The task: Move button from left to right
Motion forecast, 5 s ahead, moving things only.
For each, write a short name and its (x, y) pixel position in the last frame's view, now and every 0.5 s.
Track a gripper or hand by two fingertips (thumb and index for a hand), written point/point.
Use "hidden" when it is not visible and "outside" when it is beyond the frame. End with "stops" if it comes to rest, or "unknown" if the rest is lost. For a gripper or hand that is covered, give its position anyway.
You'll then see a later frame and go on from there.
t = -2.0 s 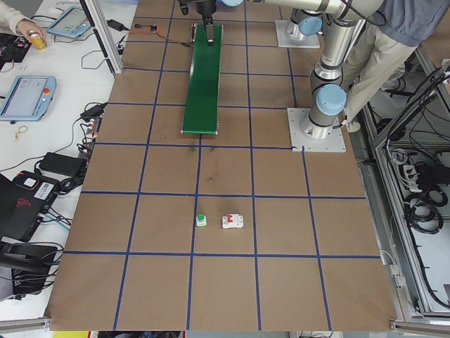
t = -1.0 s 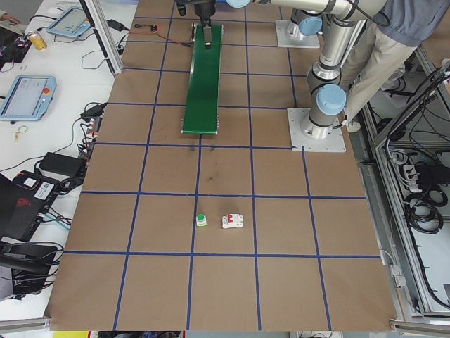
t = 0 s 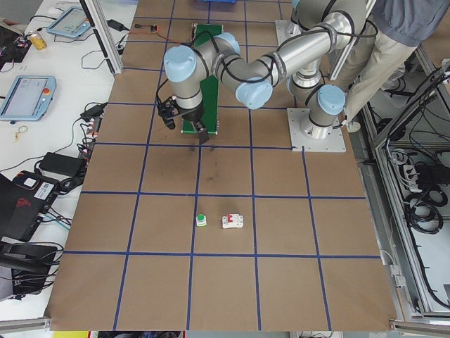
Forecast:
left gripper: (203, 143)/(200, 134) (201, 177)/(200, 167) (199, 210)/(199, 201) (197, 228)/(197, 218) (195, 232)/(196, 222) (193, 236)/(194, 225) (194, 236)/(195, 226) (195, 236)/(197, 225) (197, 235)/(198, 224) (198, 233)/(199, 224) (196, 222)/(197, 214)

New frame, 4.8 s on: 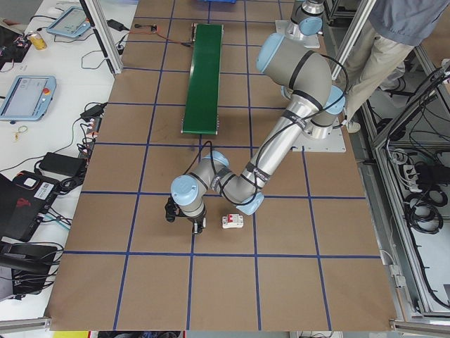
green push button with white base: (200, 222) (193, 199) (193, 169) (202, 132) (202, 120) (200, 113) (198, 108) (200, 111) (201, 114) hidden hidden
left gripper: (199, 232)/(200, 224) (192, 208)/(193, 200) (194, 175)/(193, 169) (205, 136)/(199, 133) (205, 123)/(198, 120) (203, 116)/(196, 114) (202, 110)/(195, 109) (203, 113)/(196, 112) (204, 115)/(197, 114) (207, 117)/(196, 115) (210, 118)/(194, 115)

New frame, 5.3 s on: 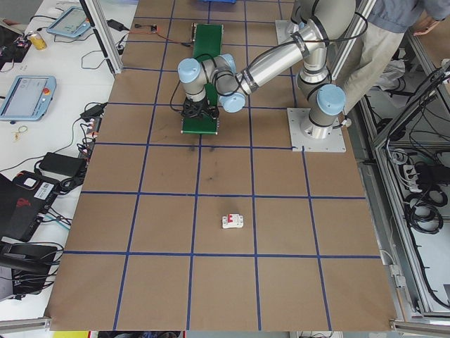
green push button with white base: hidden (206, 95) (206, 88) (207, 81) (207, 75) (208, 68) (208, 62) (209, 55) (210, 47) (210, 41) (211, 34)
left gripper: (212, 118)/(193, 115) (208, 113)/(195, 105) (207, 84)/(199, 77) (206, 56)/(203, 48) (205, 45)/(204, 38) (205, 39)/(205, 32) (205, 33)/(205, 27) stops
right gripper: outside outside outside outside outside outside (212, 21)/(205, 21) (213, 22)/(205, 22) (213, 22)/(205, 22) (213, 25)/(206, 25) (214, 31)/(207, 31)
hand on the right: (413, 29)/(414, 35) (397, 50)/(399, 52) (390, 66)/(392, 70) (383, 83)/(385, 87) (387, 93)/(388, 98) (393, 103)/(394, 107) (398, 111)/(399, 115) outside outside outside outside

